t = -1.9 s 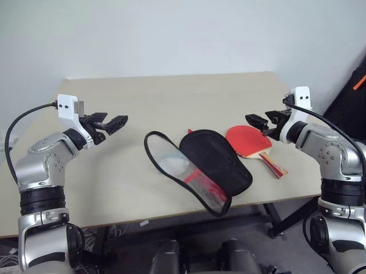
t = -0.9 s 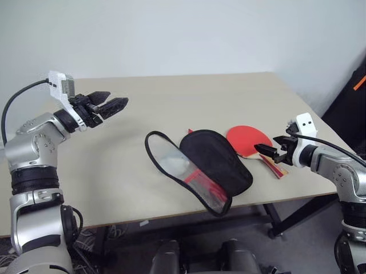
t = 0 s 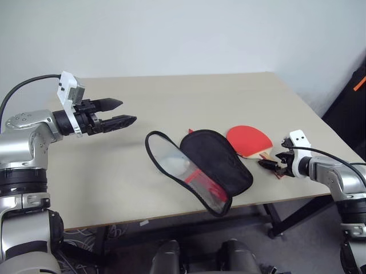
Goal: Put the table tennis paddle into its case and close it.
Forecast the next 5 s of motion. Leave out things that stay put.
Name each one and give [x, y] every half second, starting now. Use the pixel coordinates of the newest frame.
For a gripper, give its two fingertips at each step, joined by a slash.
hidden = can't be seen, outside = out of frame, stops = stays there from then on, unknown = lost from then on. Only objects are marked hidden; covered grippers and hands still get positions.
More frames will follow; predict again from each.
red table tennis paddle: [254, 147] [254, 147] [241, 127] [216, 141] [207, 150] [209, 155] [210, 156] [210, 156] [210, 156] [211, 156] [213, 156]
red and black paddle case: [200, 168] [200, 168] [200, 168] [200, 168] [200, 168] [200, 168] [200, 168] [203, 165] [211, 157] [215, 157] [218, 160]
blue plush zipper charm: [174, 164] [174, 164] [174, 164] [174, 164] [174, 164] [174, 164] [174, 164] [175, 165] [178, 165] [180, 166] [182, 167]
left gripper: [123, 103]/[137, 118] [125, 103]/[139, 118] [126, 104]/[141, 119] [126, 104]/[141, 119] [127, 105]/[141, 119] [127, 105]/[141, 119] [122, 110]/[137, 124] [140, 123]/[149, 132] [191, 131]/[197, 136] [209, 147]/[216, 152] [218, 165]/[229, 172]
right gripper: [258, 162]/[275, 155] [262, 163]/[271, 158] [248, 146]/[257, 143] [227, 160]/[236, 155] [219, 168]/[227, 163] [220, 172]/[229, 166] [218, 156]/[232, 148] [225, 138]/[243, 129] [232, 134]/[249, 123] stops

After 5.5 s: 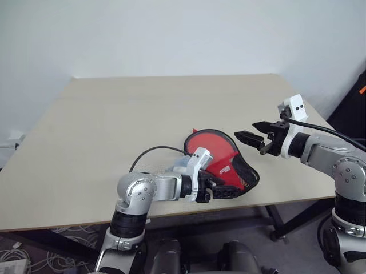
red table tennis paddle: [215, 156] [215, 156] [217, 156] [218, 156] [217, 161] [214, 167] [214, 175] [214, 183] [213, 183] [209, 184] [208, 184]
red and black paddle case: [221, 162] [221, 162] [223, 162] [224, 162] [222, 167] [218, 176] [217, 186] [217, 193] [217, 193] [213, 194] [212, 195]
blue plush zipper charm: [184, 168] [184, 168] [187, 166] [186, 166] [181, 168] [174, 173] [168, 177] [168, 178] [169, 180] [163, 183] [161, 184]
left gripper: [227, 183]/[241, 192] [225, 185]/[237, 193] [234, 185]/[241, 191] [228, 184]/[231, 187] [220, 189]/[223, 192] [212, 198]/[215, 202] [206, 209]/[208, 213] [202, 215]/[205, 222] [191, 202]/[200, 217] [181, 153]/[187, 176] [153, 144]/[163, 163]
right gripper: [234, 134]/[252, 124] [234, 133]/[253, 125] [233, 133]/[251, 125] [231, 130]/[250, 122] [229, 129]/[248, 121] [226, 130]/[245, 121] [222, 131]/[241, 122] [220, 131]/[238, 122] [218, 134]/[235, 125] [212, 142]/[227, 132] [211, 144]/[217, 141]

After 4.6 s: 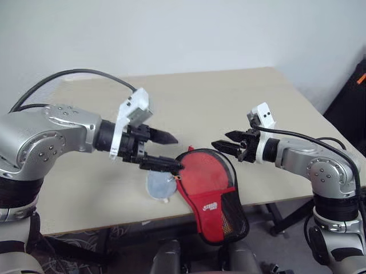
blue plush zipper charm: [161, 184] [161, 184] [162, 183] [162, 182] [162, 182] [161, 185] [158, 189] [150, 194] [146, 196] [147, 196] [146, 193]
left gripper: [178, 142]/[185, 167] [147, 144]/[157, 162] [153, 160]/[162, 178] [157, 168]/[166, 187] [159, 175]/[166, 190] [159, 181]/[163, 190] [155, 185]/[158, 194] [147, 189]/[149, 200] [144, 191]/[146, 203] [145, 190]/[147, 201] [143, 186]/[145, 197]
right gripper: [211, 143]/[225, 134] [210, 144]/[214, 142] [210, 144]/[213, 142] [210, 143]/[213, 141] [210, 141]/[213, 139] [210, 139]/[213, 137] [207, 141]/[210, 139] [203, 148]/[206, 146] [193, 159]/[196, 157] [190, 170]/[192, 167] [189, 169]/[190, 167]

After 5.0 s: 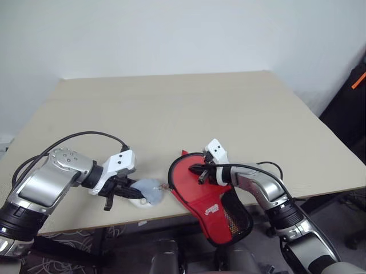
red table tennis paddle: [207, 187] [205, 187] [204, 186] [205, 186] [208, 186] [212, 185] [215, 182] [217, 182] [216, 185] [211, 183] [210, 182]
red and black paddle case: [210, 197] [208, 197] [207, 197] [209, 197] [212, 196] [216, 195] [218, 191] [220, 192] [219, 195] [215, 193] [214, 191]
blue plush zipper charm: [146, 193] [143, 187] [145, 180] [149, 180] [154, 178] [160, 171] [166, 166] [173, 163] [172, 163] [167, 159] [165, 155]
left gripper: [143, 186]/[145, 197] [140, 177]/[140, 188] [143, 169]/[142, 179] [146, 169]/[145, 179] [152, 169]/[150, 178] [160, 165]/[156, 172] [165, 161]/[162, 167] [172, 156]/[168, 162] [171, 156]/[167, 163] [166, 153]/[162, 160] [165, 149]/[161, 156]

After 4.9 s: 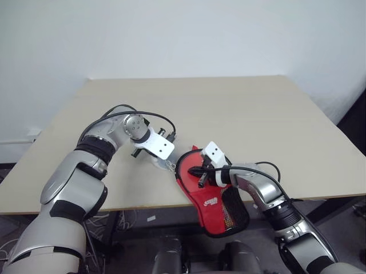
red table tennis paddle: [209, 183] [214, 178] [220, 173] [222, 175] [223, 176] [224, 177] [226, 177] [224, 177] stops
red and black paddle case: [213, 192] [217, 187] [223, 181] [225, 183] [227, 185] [228, 185] [229, 185] [227, 185] stops
blue plush zipper charm: [164, 156] [170, 149] [178, 142] [183, 138] [187, 135] [184, 136] [176, 139] [172, 139] stops
left gripper: [163, 151]/[159, 158] [172, 144]/[168, 150] [178, 137]/[175, 143] [182, 132]/[179, 138] [186, 127]/[183, 134] [183, 117]/[181, 122] [177, 107]/[176, 110] [206, 140]/[206, 143] [213, 166]/[213, 168] [208, 170]/[208, 173] [208, 171]/[208, 174]
right gripper: [188, 172]/[189, 170] [190, 172]/[192, 170] [189, 168]/[191, 166] [189, 167]/[191, 165] [189, 167]/[190, 165] [193, 160]/[197, 152] [200, 148]/[209, 132] [192, 116]/[205, 98] [170, 125]/[181, 107] [161, 143]/[169, 125] [165, 139]/[170, 131]

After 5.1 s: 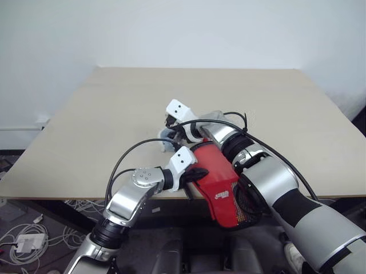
red table tennis paddle: [222, 176] [222, 175] [222, 173] [223, 172] [223, 172] [223, 172] [223, 172] [234, 171] [243, 172] [246, 173] [246, 173]
red and black paddle case: [225, 184] [225, 184] [224, 182] [224, 181] [224, 181] [224, 181] [224, 181] [233, 180] [242, 182] stops
blue plush zipper charm: [171, 139] [184, 127] [198, 123] [198, 122] [200, 122] [201, 122] [219, 121] [239, 123] [257, 125] [270, 131] [286, 141]
left gripper: [208, 171]/[208, 174] [208, 167]/[208, 170] [210, 167]/[210, 170] [217, 164]/[217, 167] [223, 162]/[223, 165] [229, 161]/[229, 164] [230, 160]/[230, 163] [231, 162]/[231, 165] stops
right gripper: [166, 138]/[170, 132] [180, 126]/[182, 122] [194, 120]/[197, 117] [194, 120]/[197, 116] [195, 120]/[198, 116] [197, 119]/[200, 116] [213, 120]/[217, 116] [236, 122]/[240, 118] [255, 124]/[259, 120] [268, 130]/[272, 126] [283, 139]/[287, 135]

